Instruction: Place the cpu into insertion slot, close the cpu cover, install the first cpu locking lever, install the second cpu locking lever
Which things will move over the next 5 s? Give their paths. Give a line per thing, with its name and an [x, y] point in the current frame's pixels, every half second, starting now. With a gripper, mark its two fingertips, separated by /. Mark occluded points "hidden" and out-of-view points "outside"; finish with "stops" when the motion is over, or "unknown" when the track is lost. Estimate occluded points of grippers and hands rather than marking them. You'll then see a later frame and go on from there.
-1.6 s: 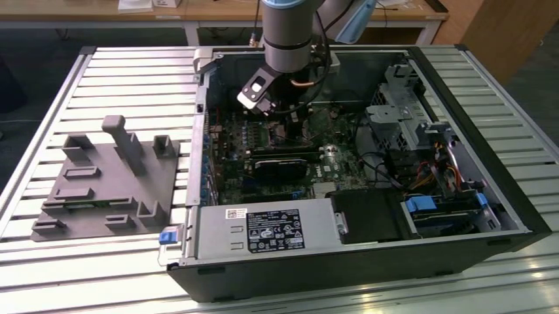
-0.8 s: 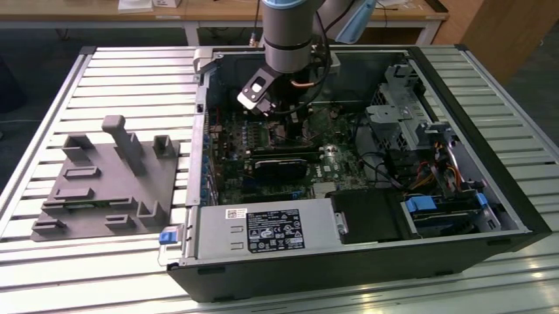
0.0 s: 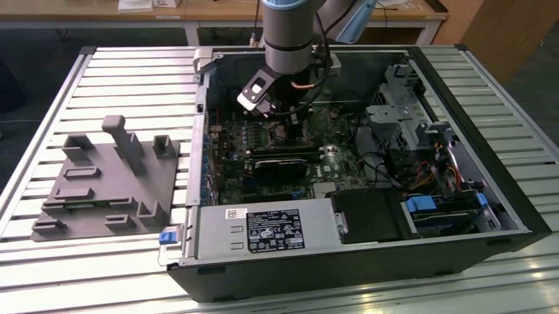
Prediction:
gripper: [290, 146]/[286, 131] [290, 146]/[286, 131] [290, 146]/[286, 131] [290, 148]/[286, 128] [291, 148]/[286, 128] [291, 147]/[286, 127] [291, 144]/[287, 128] [290, 139]/[288, 128] [291, 138]/[288, 128] [290, 133]/[290, 132] [290, 132]/[290, 132]

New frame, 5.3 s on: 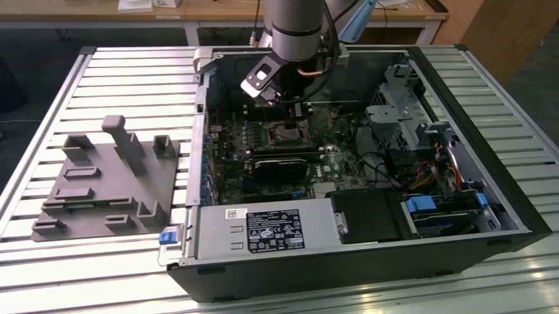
gripper: [290, 132]/[290, 132] [290, 131]/[290, 131] [290, 130]/[290, 130] [290, 129]/[290, 129] [290, 128]/[290, 127] [290, 126]/[290, 126] [291, 123]/[291, 123] [291, 119]/[291, 119] [292, 115]/[292, 115] [292, 118]/[292, 117] [298, 118]/[298, 118]

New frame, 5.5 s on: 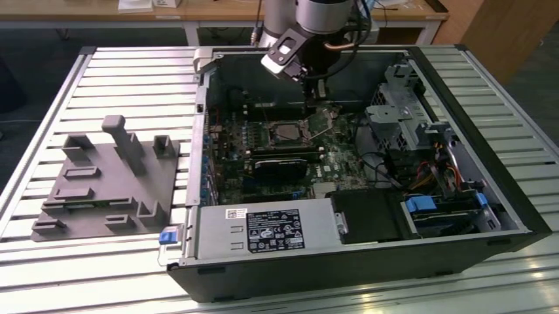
gripper: [309, 118]/[309, 118] [315, 117]/[315, 116] [318, 117]/[318, 117] [322, 118]/[322, 118] [324, 118]/[324, 118] [327, 118]/[327, 118] [331, 118]/[330, 117] [333, 118]/[333, 118] stops

